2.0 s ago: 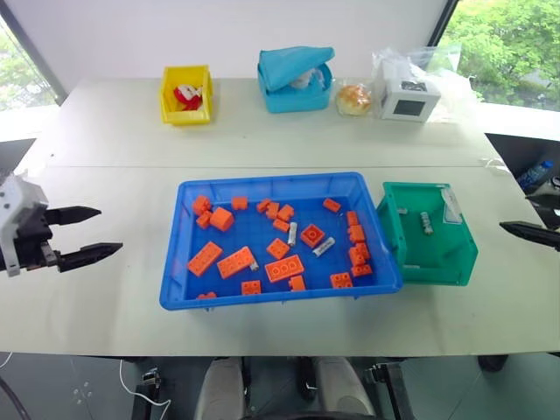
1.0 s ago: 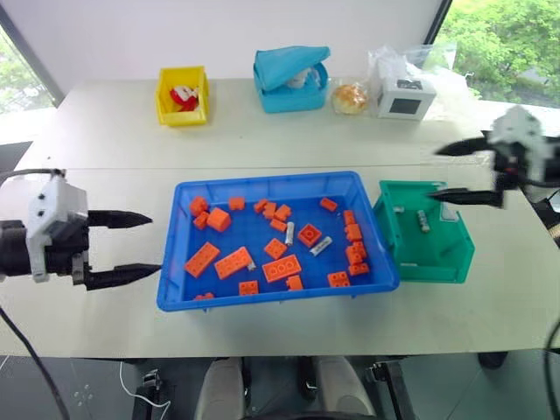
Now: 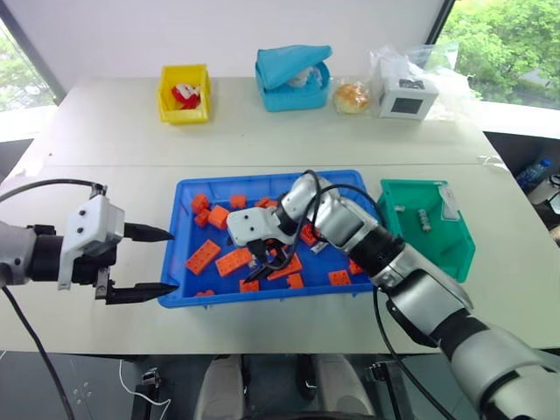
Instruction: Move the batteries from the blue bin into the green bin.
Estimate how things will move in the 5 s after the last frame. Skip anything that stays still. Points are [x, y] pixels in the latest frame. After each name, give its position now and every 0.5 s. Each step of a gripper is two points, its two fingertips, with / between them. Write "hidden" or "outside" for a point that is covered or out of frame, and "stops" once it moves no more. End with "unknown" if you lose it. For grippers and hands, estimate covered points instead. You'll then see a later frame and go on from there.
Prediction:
grey battery: [324, 247] [324, 247] [335, 259] [337, 260] [338, 261] [339, 262] [339, 262] [339, 262] [330, 262] [400, 224] [429, 234]
grey battery: hidden [292, 233] hidden hidden [318, 213] stops
grey battery: [250, 261] hidden hidden hidden [320, 194] stops
long hollow orange brick: [283, 268] [283, 268] [297, 270] stops
square orange brick: [250, 287] [242, 270] [270, 281] stops
square orange brick: [277, 249] [277, 249] [298, 246] stops
square orange brick: [312, 235] [312, 235] hidden hidden [339, 207] stops
small orange brick: [297, 283] [297, 283] [324, 276] stops
left gripper: [175, 237]/[179, 287] [183, 232]/[186, 282] [185, 229]/[188, 278] [171, 216]/[178, 260] [157, 203]/[167, 242] [185, 205]/[193, 247] [213, 211]/[217, 256] [226, 215]/[229, 263] [228, 214]/[232, 261] [235, 210]/[239, 257] [242, 206]/[245, 252]
right gripper: [227, 243]/[244, 282] [223, 250]/[231, 265] [213, 241]/[215, 249] [258, 215]/[261, 232] [304, 189]/[307, 216] [343, 196]/[341, 224] [335, 226]/[349, 256] [326, 240]/[345, 271] [326, 253]/[334, 266] [403, 221]/[407, 230] [383, 214]/[385, 230]

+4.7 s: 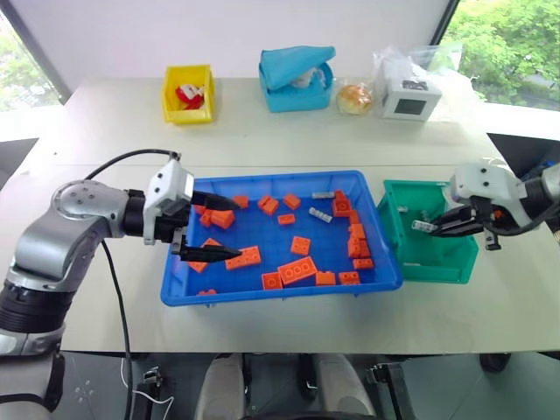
grey battery: [425, 227] [432, 240] hidden hidden [440, 248] hidden hidden hidden hidden hidden hidden
grey battery: [320, 214] [320, 214] [319, 214] [333, 205] [371, 182] hidden hidden hidden hidden hidden hidden
left gripper: [241, 207]/[243, 253] [243, 205]/[246, 252] [240, 206]/[245, 252] [237, 206]/[243, 252] [240, 202]/[245, 249] [241, 201]/[246, 247] [241, 201]/[247, 247] [242, 201]/[248, 247] [243, 198]/[249, 244] [245, 196]/[251, 241] [246, 196]/[253, 241]
right gripper: [429, 223]/[431, 234] [352, 209]/[355, 228] [320, 206]/[322, 223] [334, 201]/[334, 211] [372, 178]/[373, 188] [382, 189]/[383, 201] [350, 190]/[352, 204] [318, 192]/[321, 208] [317, 192]/[321, 208] [317, 192]/[321, 208] [313, 191]/[317, 204]

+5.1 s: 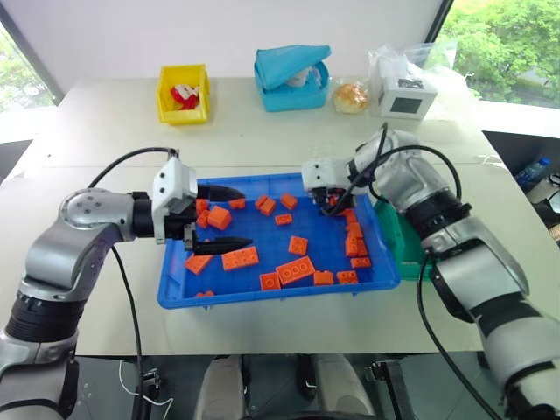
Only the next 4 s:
square orange brick: [339, 207] hidden hidden hidden hidden [345, 211] [345, 221] [348, 232] [349, 232]
left gripper: [246, 196]/[254, 241] [255, 193]/[261, 237] [257, 192]/[262, 236] [255, 192]/[261, 236] [253, 193]/[259, 236] [251, 194]/[258, 238] [250, 193]/[257, 237] [248, 194]/[255, 238] [247, 199]/[252, 244]
right gripper: [312, 191]/[316, 203] [314, 193]/[312, 210] [316, 195]/[311, 213] [317, 195]/[310, 215] [316, 196]/[310, 214] [318, 198]/[313, 214] [317, 204]/[315, 218] [338, 192]/[338, 203] [403, 165]/[397, 174]

